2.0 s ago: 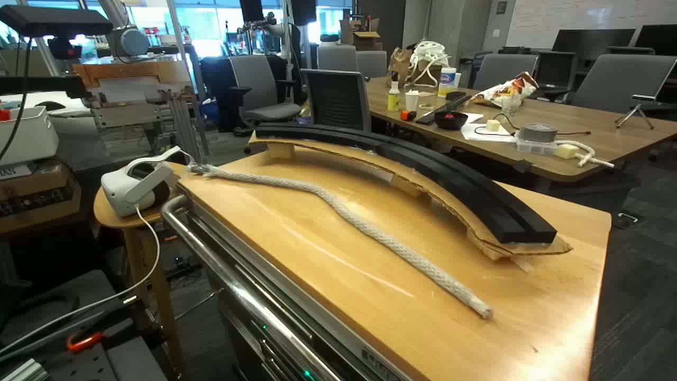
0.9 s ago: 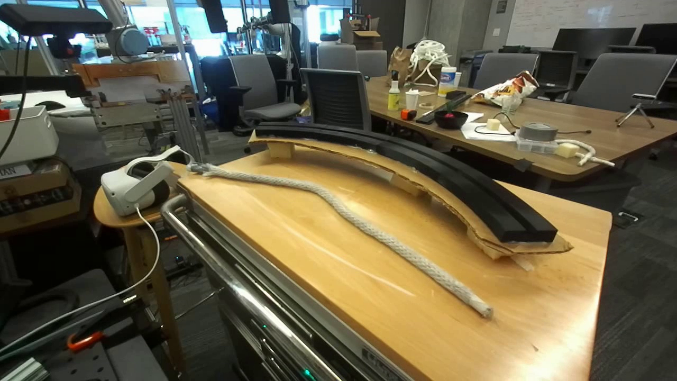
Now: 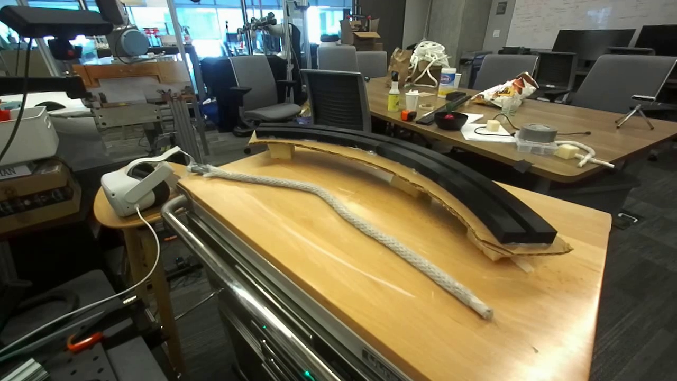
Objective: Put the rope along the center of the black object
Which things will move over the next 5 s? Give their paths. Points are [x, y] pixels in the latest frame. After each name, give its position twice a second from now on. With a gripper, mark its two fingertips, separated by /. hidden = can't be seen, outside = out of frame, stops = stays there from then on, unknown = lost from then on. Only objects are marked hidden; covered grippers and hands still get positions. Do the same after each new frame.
gripper: outside/[119, 19] outside/[151, 7] [280, 2]/[234, 32] [281, 19]/[235, 45] [277, 76]/[239, 91] [276, 124]/[239, 132] [266, 143]/[228, 149] [251, 168]/[215, 175] [243, 176]/[223, 180] [234, 177]/[233, 177] [260, 138]/[260, 138]

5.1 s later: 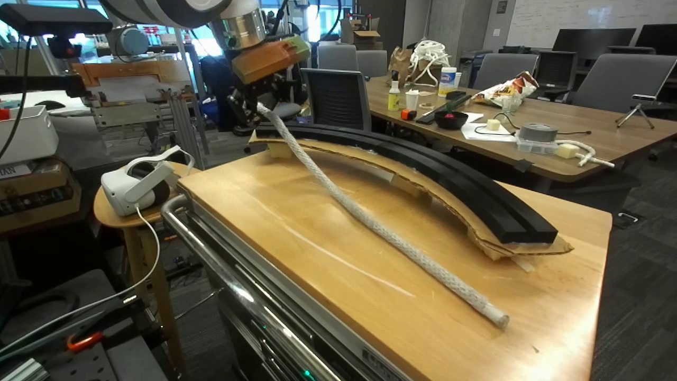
gripper: [268, 125]/[268, 125] [302, 117]/[302, 117] [286, 140]/[286, 140] [290, 122]/[290, 122] [299, 122]/[299, 122] [312, 117]/[299, 127] [312, 107]/[284, 124] [292, 126]/[248, 137] [300, 141]/[254, 151] [330, 166]/[282, 176] [348, 180]/[300, 194]

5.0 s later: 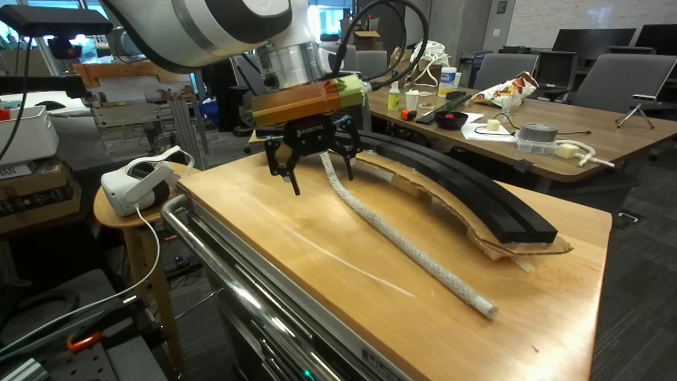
white braided rope: [365, 213] [365, 213] [365, 213] [365, 213] [365, 213] [369, 213] [374, 214] [387, 183] [410, 161] [402, 170] [400, 167]
gripper: [348, 180]/[300, 194] [341, 171]/[298, 192] [359, 171]/[316, 190] [369, 178]/[327, 191] [375, 200]/[337, 208] [366, 201]/[350, 204] [360, 200]/[355, 201] [365, 156]/[360, 158] [402, 121]/[397, 125] [395, 144]/[390, 148] [403, 140]/[398, 144]

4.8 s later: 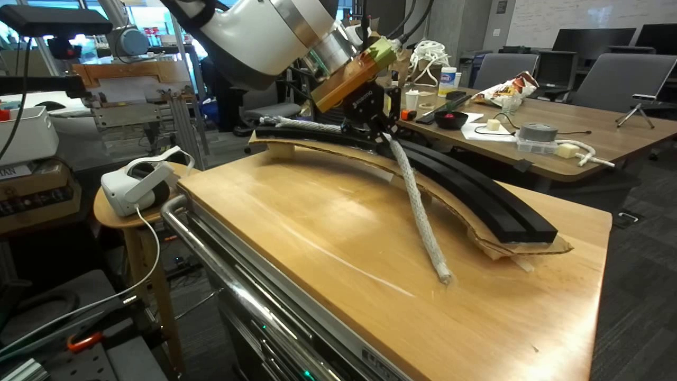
gripper: [396, 144]/[391, 148] [410, 139]/[405, 143] [413, 143]/[401, 152] [404, 137]/[368, 161] [389, 166]/[338, 188] [384, 171]/[332, 191] [386, 213]/[330, 224] [407, 237]/[373, 240] [445, 260]/[392, 262] [486, 251]/[420, 259] [480, 263]/[423, 263]

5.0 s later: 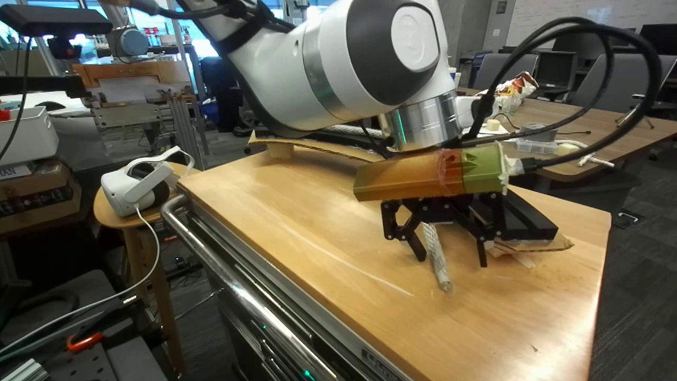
white braided rope: [405, 170] [406, 170] [408, 169] [408, 158] [414, 154] [419, 156] [426, 156] [433, 157] stops
gripper: [480, 263]/[423, 263] [472, 271]/[419, 266] [455, 247]/[442, 248] [462, 207]/[455, 209] [475, 187]/[467, 191] [483, 196]/[476, 200] [508, 195]/[500, 199] [525, 190]/[505, 199] [535, 167]/[481, 196] [456, 151]/[405, 184] [425, 154]/[378, 189]

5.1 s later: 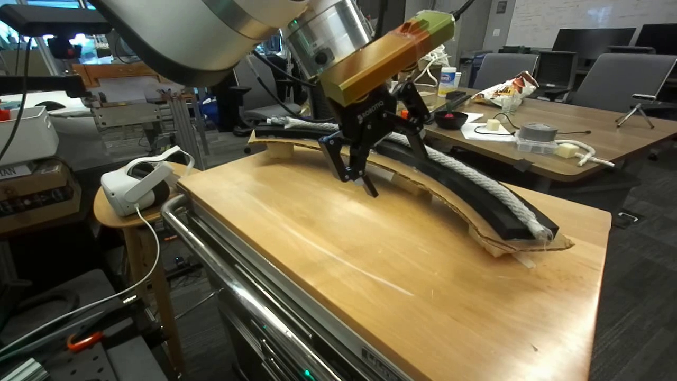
gripper: [420, 158]/[375, 194] [372, 117]/[345, 152] [319, 79]/[299, 110] [318, 107]/[297, 133] [320, 85]/[303, 104] [320, 92]/[307, 106] [311, 119]/[307, 122] [307, 117]/[297, 125] [305, 114]/[292, 124] [304, 123]/[301, 125] [301, 123]/[300, 123]

